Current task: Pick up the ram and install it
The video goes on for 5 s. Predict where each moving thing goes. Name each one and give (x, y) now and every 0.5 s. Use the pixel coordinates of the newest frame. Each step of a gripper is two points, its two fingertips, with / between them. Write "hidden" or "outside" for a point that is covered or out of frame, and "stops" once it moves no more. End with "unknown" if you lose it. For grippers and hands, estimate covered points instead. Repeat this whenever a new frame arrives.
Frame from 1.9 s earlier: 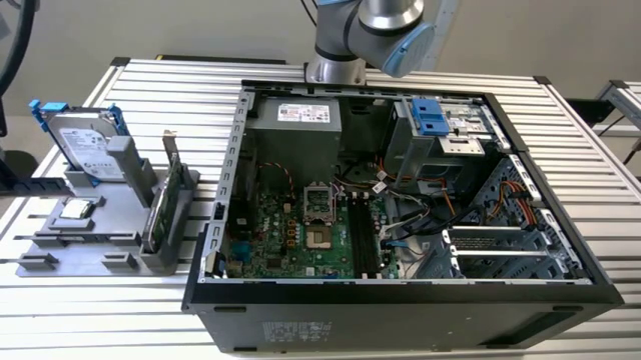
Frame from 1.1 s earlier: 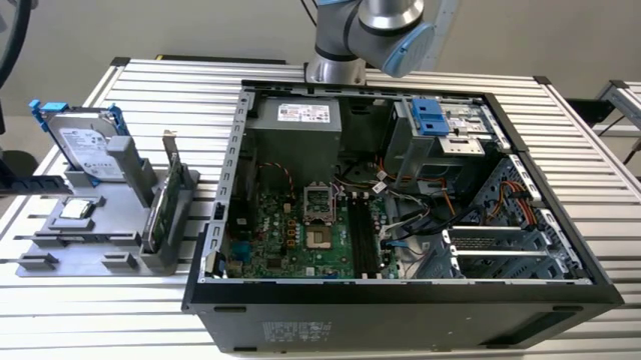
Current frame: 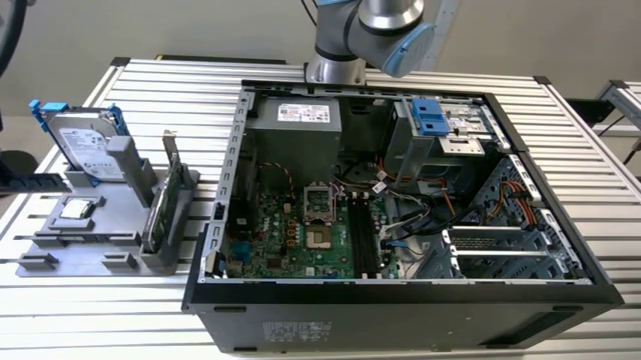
blue RAM stick: (0, 183) (0, 181) (0, 180) (0, 177) (0, 177) (0, 177) (0, 176) (0, 175) (0, 172) stops
gripper: (2, 182)/(2, 182) (0, 181)/(0, 181) outside outside outside outside outside outside outside outside outside

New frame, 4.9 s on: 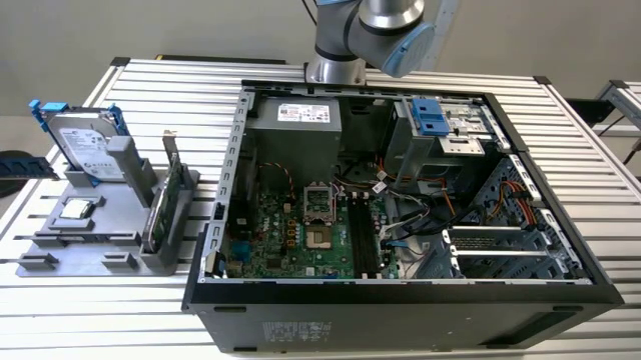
blue RAM stick: (0, 168) (0, 167) (0, 165) (0, 163) (0, 161) (0, 160) (0, 158) (0, 155) (0, 152) (0, 148) (0, 143)

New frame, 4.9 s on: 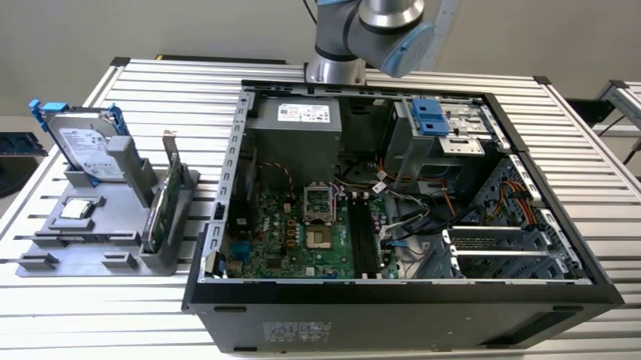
gripper: outside outside outside outside outside outside outside outside outside (3, 134)/(3, 134) (9, 134)/(9, 134)

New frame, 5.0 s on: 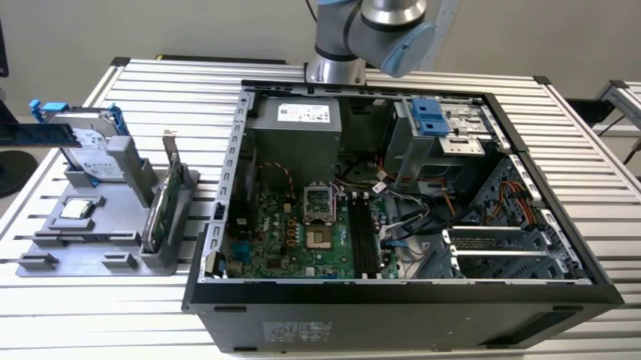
blue RAM stick: (3, 135) (8, 135) (13, 135) (18, 135) (23, 135) (28, 135) (33, 136) (38, 136) (43, 136) (48, 136) (53, 136)
gripper: (9, 134)/(9, 134) (13, 134)/(13, 134) (19, 134)/(19, 134) (24, 134)/(24, 134) (29, 134)/(29, 134) (34, 135)/(34, 134) (39, 135)/(39, 135) (44, 135)/(44, 135) (50, 135)/(50, 135) (56, 135)/(56, 135) (61, 135)/(61, 135)

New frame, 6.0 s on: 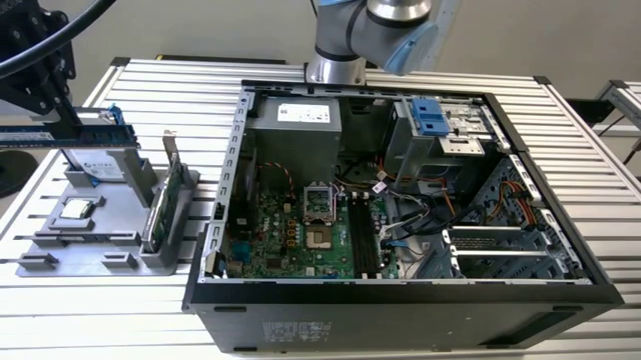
blue RAM stick: (63, 137) (69, 137) (74, 137) (78, 137) (82, 137) (88, 137) (94, 137) (100, 137) (105, 138) (111, 138) (116, 138)
gripper: (72, 135)/(72, 135) (77, 135)/(77, 135) (82, 135)/(82, 135) (87, 135)/(87, 135) (92, 135)/(92, 135) (98, 135)/(98, 135) (103, 136)/(103, 136) (109, 136)/(109, 136) (114, 136)/(114, 136) (120, 136)/(120, 136) (125, 136)/(125, 136)

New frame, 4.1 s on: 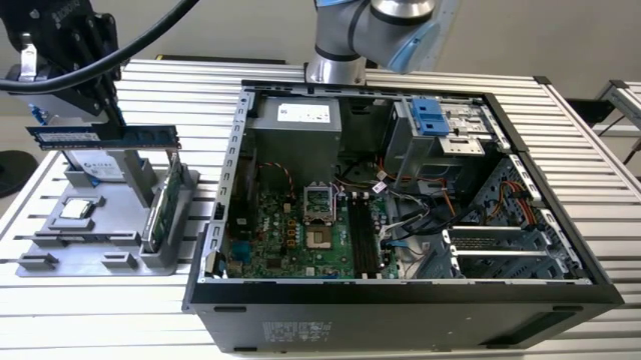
blue RAM stick: (106, 138) (112, 138) (117, 138) (123, 138) (128, 138) (133, 138) (139, 138) (144, 138) (149, 138) (154, 138) (156, 138)
gripper: (115, 136)/(115, 136) (121, 136)/(121, 136) (126, 136)/(126, 136) (132, 136)/(132, 136) (138, 136)/(138, 136) (143, 136)/(143, 136) (148, 136)/(148, 136) (153, 136)/(153, 136) (158, 136)/(158, 136) (163, 136)/(163, 136) (167, 137)/(167, 137)

